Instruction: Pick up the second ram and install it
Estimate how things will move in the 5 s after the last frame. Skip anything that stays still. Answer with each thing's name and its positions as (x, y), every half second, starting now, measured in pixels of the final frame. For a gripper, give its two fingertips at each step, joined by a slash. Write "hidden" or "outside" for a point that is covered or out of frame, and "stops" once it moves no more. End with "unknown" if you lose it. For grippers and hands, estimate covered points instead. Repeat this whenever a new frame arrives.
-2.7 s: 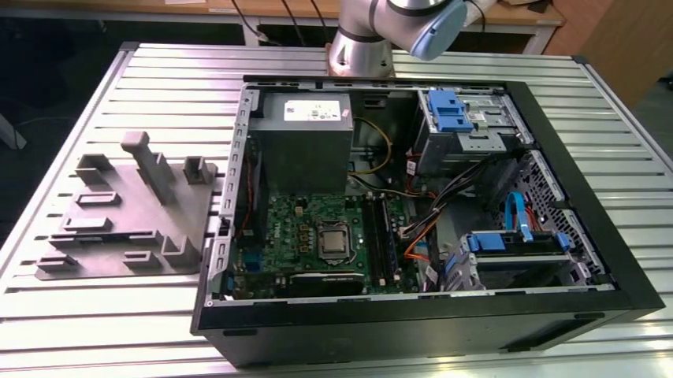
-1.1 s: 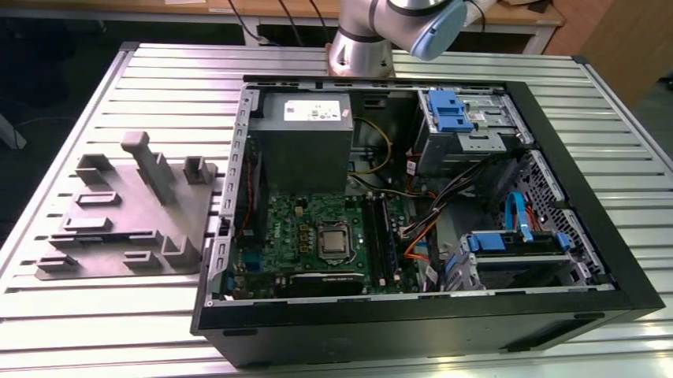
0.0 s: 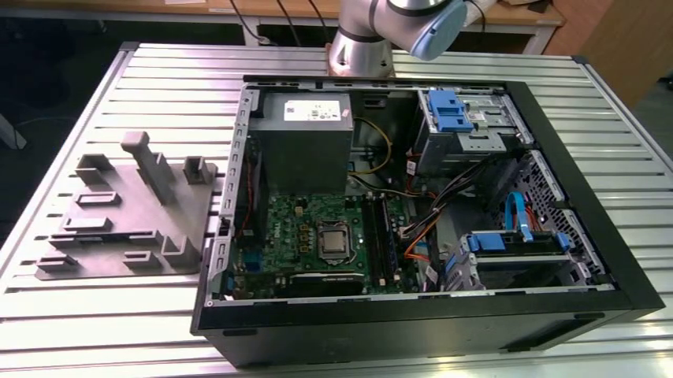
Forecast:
gripper: outside outside outside outside outside (6, 176)/(6, 176) (12, 181)/(12, 181) (18, 186)/(18, 186) (24, 191)/(24, 191) (29, 196)/(29, 196) (34, 201)/(34, 201)

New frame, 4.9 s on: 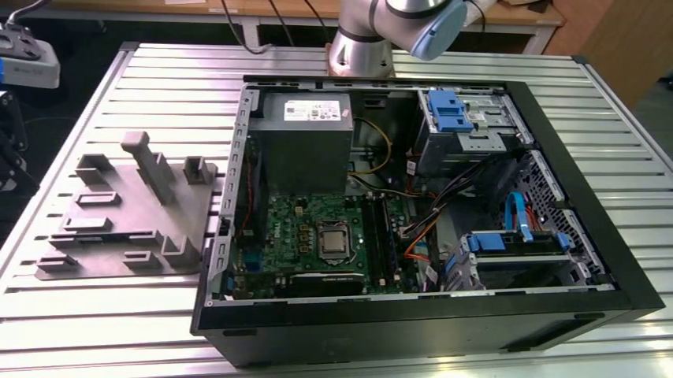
gripper: (33, 200)/(33, 200) (39, 204)/(38, 204) (43, 209)/(43, 209) (48, 213)/(48, 213) (53, 217)/(53, 217) (57, 221)/(57, 221) (57, 221)/(57, 221) (59, 218)/(56, 224) (61, 214)/(54, 228) stops

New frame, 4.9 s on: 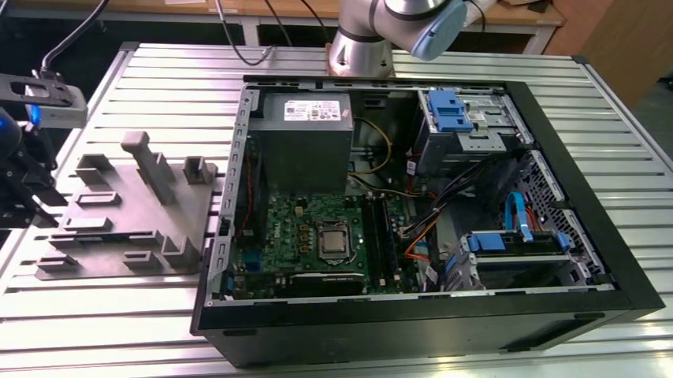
gripper: (63, 212)/(55, 232) (67, 216)/(59, 236) (74, 219)/(66, 238) (81, 222)/(73, 241) (86, 223)/(79, 242) (90, 225)/(84, 243) (94, 227)/(87, 246) (97, 227)/(91, 245) (101, 229)/(95, 247) stops

